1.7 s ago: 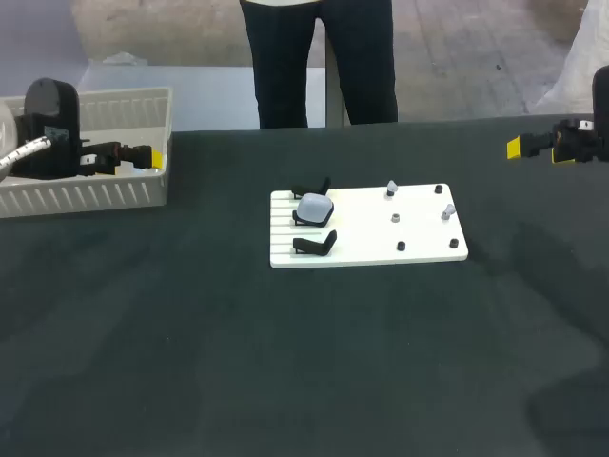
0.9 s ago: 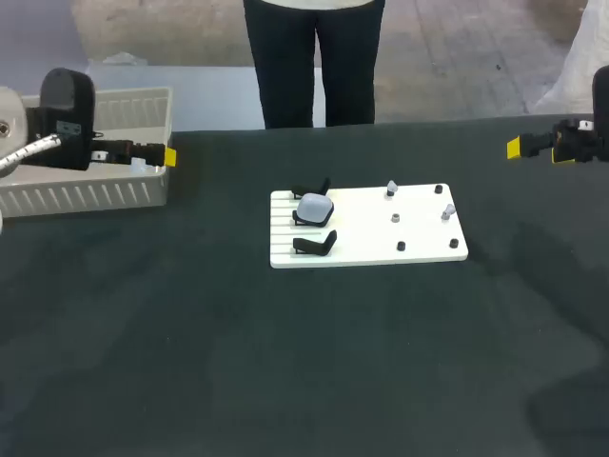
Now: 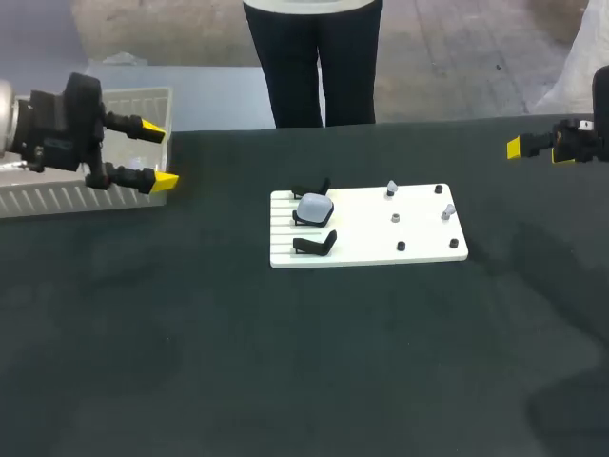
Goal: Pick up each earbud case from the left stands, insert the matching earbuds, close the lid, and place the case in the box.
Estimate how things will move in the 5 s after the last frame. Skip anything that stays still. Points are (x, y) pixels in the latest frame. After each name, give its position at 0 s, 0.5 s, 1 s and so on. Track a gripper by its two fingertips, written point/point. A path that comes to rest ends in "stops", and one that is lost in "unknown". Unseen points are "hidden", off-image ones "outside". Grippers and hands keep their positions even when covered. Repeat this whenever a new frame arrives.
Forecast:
lavender earbud case: (315, 208) (315, 208) (315, 208) (315, 208) (315, 208) (315, 208) (315, 208) (315, 208) (315, 208) (314, 206) (303, 179)
robot's left gripper: (163, 138)/(174, 179) (200, 153)/(203, 194) (254, 171)/(257, 211) (294, 177)/(297, 215) (306, 187)/(309, 224) (309, 194)/(311, 229) (310, 202)/(311, 222) (313, 204)/(314, 222) (316, 208)/(316, 220) (316, 207)/(316, 217) (305, 181)/(305, 191)

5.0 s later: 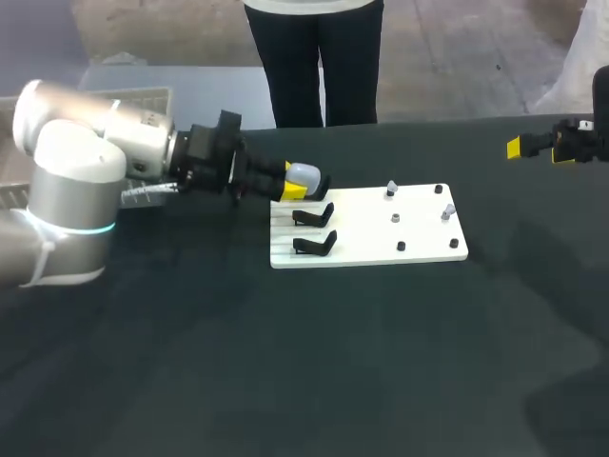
lavender earbud case: (303, 179) (324, 159) (346, 154) (368, 153) (362, 150) (350, 148) (343, 149) (345, 148) (347, 144) stops
robot's left gripper: (305, 181)/(305, 191) (324, 159)/(325, 170) (357, 151)/(358, 161) (373, 152)/(373, 163) (376, 156)/(376, 167) (354, 151)/(355, 162) (348, 151)/(348, 161) (350, 149)/(350, 160) stops
robot's right gripper: (512, 154)/(554, 157) (458, 165)/(499, 160) (401, 168)/(440, 159) (385, 168)/(422, 159) (386, 154)/(423, 146) (404, 157)/(446, 146) (441, 172)/(490, 159) (445, 191)/(497, 174) (448, 196)/(500, 178) (442, 214)/(492, 193) (433, 220)/(478, 203)

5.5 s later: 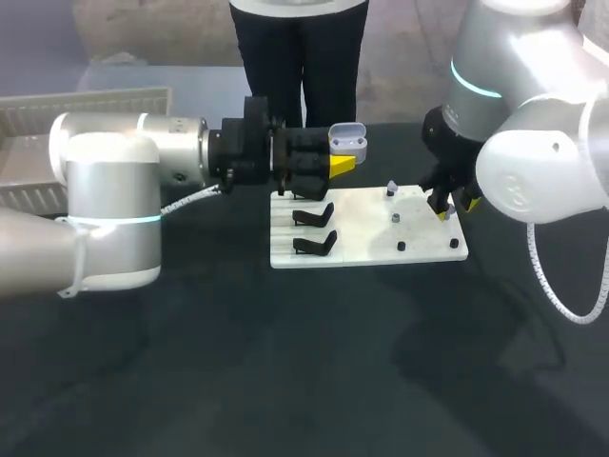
lavender earbud: (449, 210) (450, 210) (451, 210) hidden hidden hidden (446, 153) (427, 147) (404, 142) (391, 139) (378, 132)
robot's right gripper: (443, 217)/(465, 208) (447, 219)/(464, 212) (446, 219)/(464, 212) (448, 215)/(457, 212) (449, 201)/(457, 197) (447, 172)/(456, 167) (442, 158)/(451, 153) (429, 151)/(440, 149) (398, 146)/(410, 148) (387, 142)/(398, 146) (385, 140)/(395, 144)

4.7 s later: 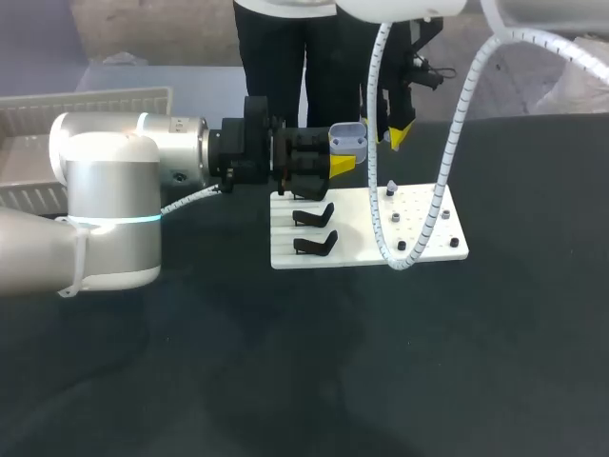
lavender earbud: (387, 138) (372, 128) (358, 129) (353, 134) (354, 134) (355, 134) (356, 136) stops
robot's right gripper: (386, 141)/(396, 145) (373, 130)/(383, 134) (355, 127)/(364, 132) (350, 134)/(359, 139) (351, 131)/(360, 136) (352, 131)/(361, 136) (354, 133)/(363, 138) (352, 135)/(361, 139) (353, 140)/(362, 144) (343, 133)/(367, 144) (331, 125)/(398, 136)

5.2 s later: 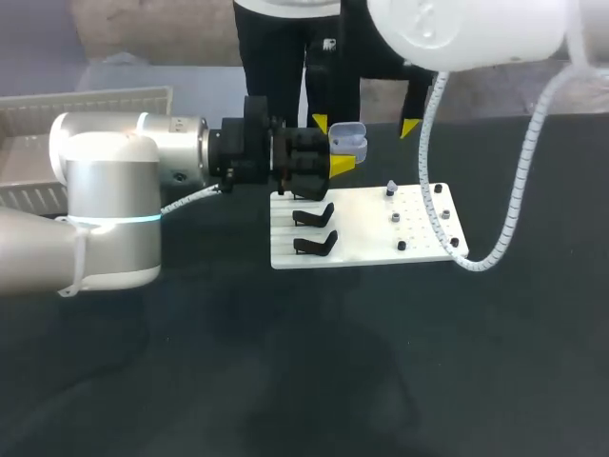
robot's right gripper: (331, 130)/(402, 133) (333, 136)/(406, 135) (361, 94)/(430, 104) (396, 107)/(456, 125) (385, 153)/(440, 169) (373, 168)/(425, 185) (376, 184)/(421, 201) (378, 187)/(406, 198) (380, 187)/(404, 197) (383, 188)/(403, 196) (385, 190)/(400, 196)

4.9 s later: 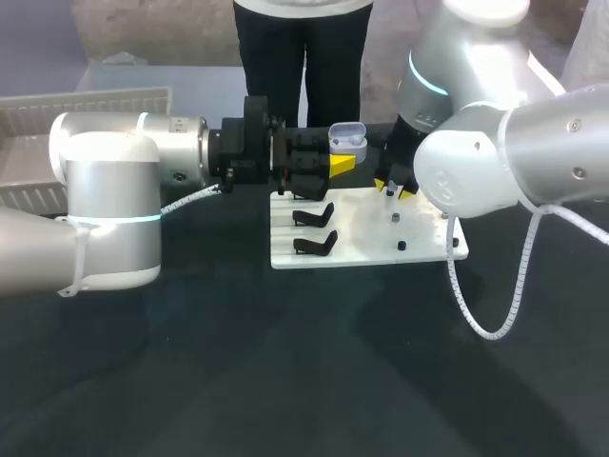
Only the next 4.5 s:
lavender earbud: (392, 188) (392, 187) (397, 182) (411, 176) (411, 166) (391, 146) (371, 127) (357, 120) (350, 127) (343, 134)
robot's right gripper: (384, 190)/(401, 197) (387, 192)/(396, 196) (389, 182)/(398, 186) (408, 179)/(418, 183) (421, 173)/(432, 174) (406, 158)/(417, 156) (370, 129)/(381, 125) (346, 122)/(357, 119) (339, 134)/(350, 131) (337, 136)/(347, 133)

